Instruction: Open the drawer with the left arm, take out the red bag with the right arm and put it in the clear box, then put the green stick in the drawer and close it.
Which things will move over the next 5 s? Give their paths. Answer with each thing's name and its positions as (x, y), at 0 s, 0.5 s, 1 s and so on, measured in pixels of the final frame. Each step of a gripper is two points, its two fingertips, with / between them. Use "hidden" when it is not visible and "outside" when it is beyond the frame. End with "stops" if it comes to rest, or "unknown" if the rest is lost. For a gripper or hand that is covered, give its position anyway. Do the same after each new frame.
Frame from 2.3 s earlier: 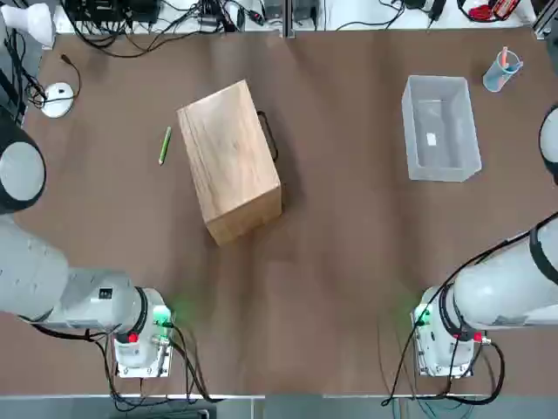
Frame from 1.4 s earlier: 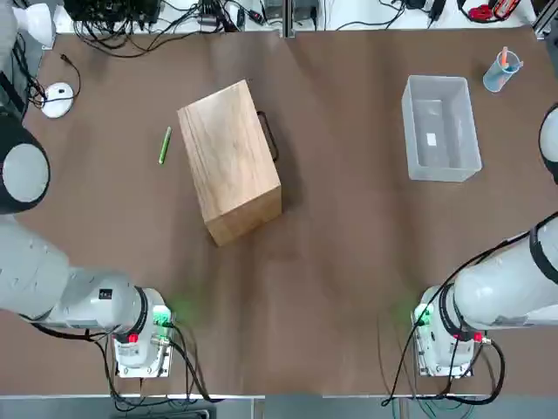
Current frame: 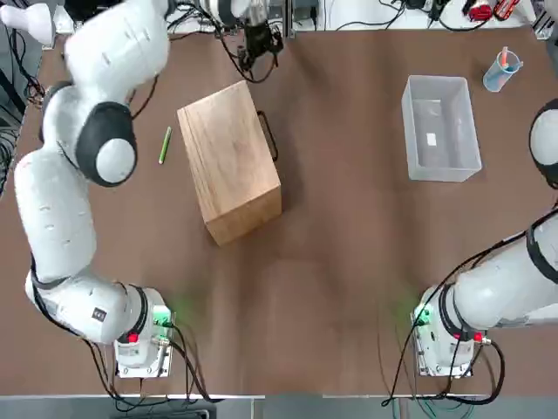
wooden drawer with black handle: (241, 150) (241, 150) (241, 150) (241, 150) (242, 150) (245, 148) (254, 146) (265, 143) (271, 141) (272, 141) (279, 141)
red bag: hidden hidden hidden hidden hidden hidden (262, 139) (273, 137) (279, 133) (280, 133) (289, 135)
left gripper: (248, 72)/(276, 66) (263, 104)/(288, 97) (266, 124)/(290, 119) (267, 134)/(290, 130) (269, 137)/(293, 134) (273, 138)/(297, 134) (282, 135)/(306, 131) (293, 129)/(318, 123) (299, 126)/(324, 119) (300, 126)/(325, 119) (308, 129)/(334, 122)
right gripper: (433, 17)/(462, 14) (419, 29)/(445, 26) (416, 34)/(442, 31) stops

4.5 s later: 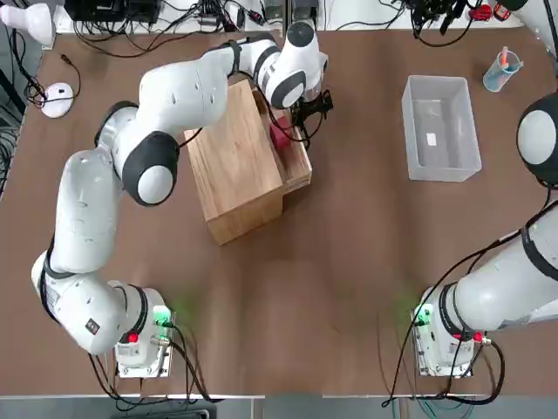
wooden drawer with black handle: (272, 141) (279, 141) (284, 141) stops
red bag: (280, 133) (289, 135) (295, 134) stops
left gripper: (300, 126)/(325, 119) (308, 129)/(334, 122) (314, 129)/(341, 121) (316, 128)/(344, 119) (316, 127)/(344, 119) (316, 128)/(344, 119) (316, 129)/(344, 120) (314, 125)/(343, 117) (278, 93)/(308, 85) (228, 83)/(255, 77) (177, 73)/(203, 70)
right gripper: (416, 37)/(442, 33) (417, 36)/(443, 32) (417, 36)/(443, 32) (417, 36)/(444, 32) (418, 36)/(444, 32) (418, 36)/(444, 32) (418, 36)/(444, 32) (418, 36)/(444, 32) (407, 31)/(435, 35) (366, 64)/(389, 67) (326, 96)/(343, 99)

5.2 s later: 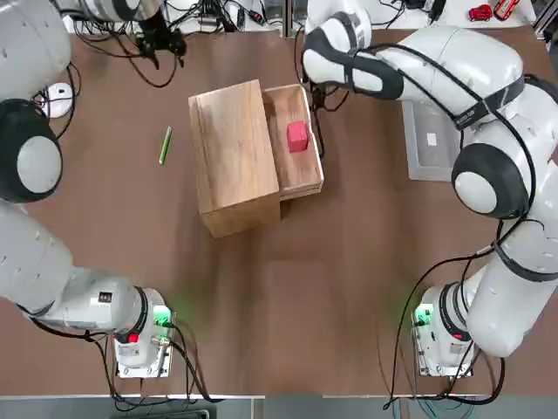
red bag: (297, 137) (297, 137) (297, 137) (297, 138) (297, 130) (324, 93) (394, 62) (428, 72) (438, 90) (439, 102) (436, 108)
green stick: (165, 146) (165, 146) (165, 146) (165, 146) (164, 137) (167, 110) (191, 89) (221, 87) (242, 89) (274, 102) (291, 125)
left gripper: (157, 69)/(182, 67) (155, 108)/(176, 108) (157, 132)/(173, 134) (161, 142)/(170, 142) (162, 135)/(168, 135) (165, 109)/(170, 109) (189, 88)/(194, 86) (217, 85)/(223, 83) (239, 86)/(245, 85) (271, 98)/(277, 97) (283, 116)/(293, 114)
right gripper: (310, 109)/(324, 112) (300, 127)/(311, 135) (296, 135)/(305, 147) (296, 136)/(303, 147) (296, 128)/(302, 138) (322, 83)/(331, 98) (389, 50)/(408, 59) (419, 63)/(441, 68) (429, 82)/(450, 85) (431, 95)/(451, 95) (429, 100)/(450, 100)

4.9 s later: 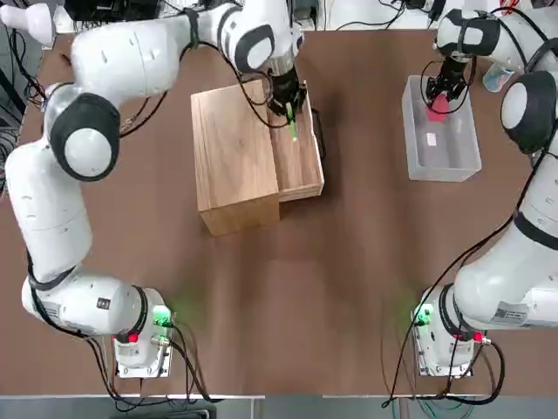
wooden drawer with black handle: (289, 143) (289, 143) (289, 143) (289, 143) (289, 143) (289, 143) (288, 143) (285, 144) (282, 144) (265, 146) (248, 148)
red bag: (438, 107) (430, 115) (427, 119) (427, 119) (427, 119) (427, 119) (427, 119) (427, 119) (427, 119) hidden hidden
green stick: (291, 122) (291, 138) (291, 144) (291, 144) (291, 144) (291, 144) (291, 144) (288, 145) (286, 145) hidden hidden
left gripper: (288, 118)/(294, 116) (267, 111)/(288, 107) (231, 93)/(260, 90) (174, 65)/(204, 63) (117, 45)/(149, 44) (97, 38)/(129, 39) stops
right gripper: (429, 101)/(450, 100) (428, 97)/(449, 98) (420, 76)/(442, 78) (387, 71)/(404, 74) (352, 97)/(355, 104) (330, 125)/(332, 133) (325, 132)/(327, 139) (319, 135)/(321, 142) (314, 137)/(316, 144) (298, 142)/(300, 149) (283, 147)/(285, 154)

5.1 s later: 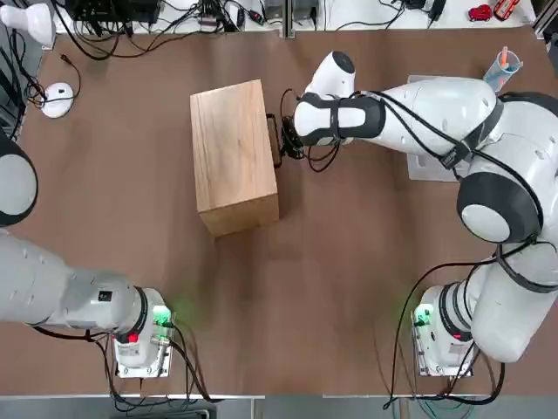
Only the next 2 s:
right gripper: (280, 148)/(282, 155) (320, 120)/(324, 126) (361, 93)/(366, 97) (416, 55)/(435, 60) outside

